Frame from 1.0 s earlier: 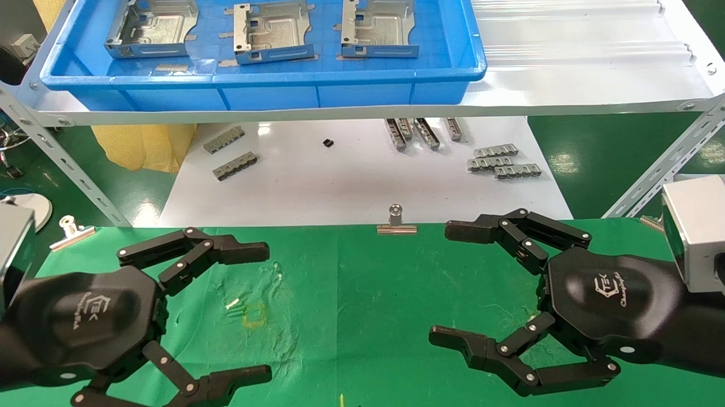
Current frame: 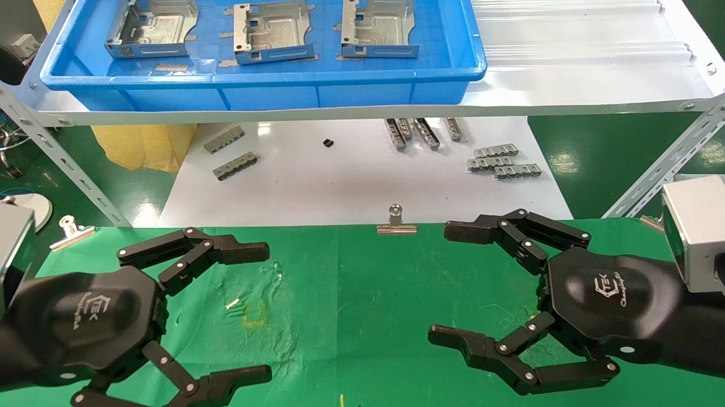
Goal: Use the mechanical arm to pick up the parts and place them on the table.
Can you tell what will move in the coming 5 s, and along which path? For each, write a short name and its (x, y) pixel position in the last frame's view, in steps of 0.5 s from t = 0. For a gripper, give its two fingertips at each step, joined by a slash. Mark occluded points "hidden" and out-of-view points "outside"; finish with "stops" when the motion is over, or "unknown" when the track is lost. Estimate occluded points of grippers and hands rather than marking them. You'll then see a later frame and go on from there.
silver sheet-metal bracket: (273, 32) (273, 32) (273, 32) (273, 32) (273, 32) (273, 32) (273, 32) (270, 33) (262, 35) (259, 69) (257, 111)
robot's left gripper: (266, 361)/(265, 261) (266, 361)/(265, 261) (266, 361)/(266, 261) (270, 275)/(260, 191) (270, 45)/(237, 9) (268, 14)/outside (270, 23)/(230, 8) (266, 23)/(236, 12) (256, 11)/(243, 6) outside (272, 45)/(269, 36)
robot's right gripper: (472, 321)/(477, 241) (466, 312)/(471, 245) (458, 292)/(461, 259) (456, 278)/(457, 270) (456, 276)/(457, 272) (456, 276)/(457, 272) (456, 276)/(457, 272) (456, 279)/(457, 270) (458, 293)/(461, 258) (467, 313)/(471, 245) (472, 321)/(477, 241)

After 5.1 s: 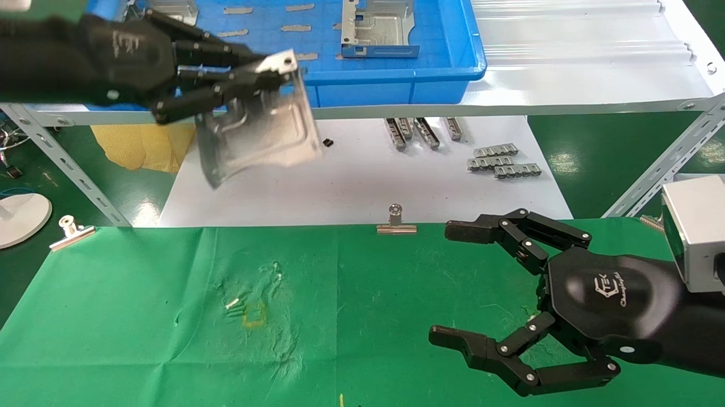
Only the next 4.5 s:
silver sheet-metal bracket: (257, 120) (224, 306) (233, 329) (246, 314) stops
robot's left gripper: (269, 73)/(266, 63) (260, 259)/(261, 250) (265, 292)/(266, 284) (270, 287)/(271, 278) (273, 276)/(272, 254) (270, 276)/(265, 235) (278, 281)/(269, 228) (280, 284)/(271, 224) (276, 301)/(268, 230) (270, 335)/(266, 247)

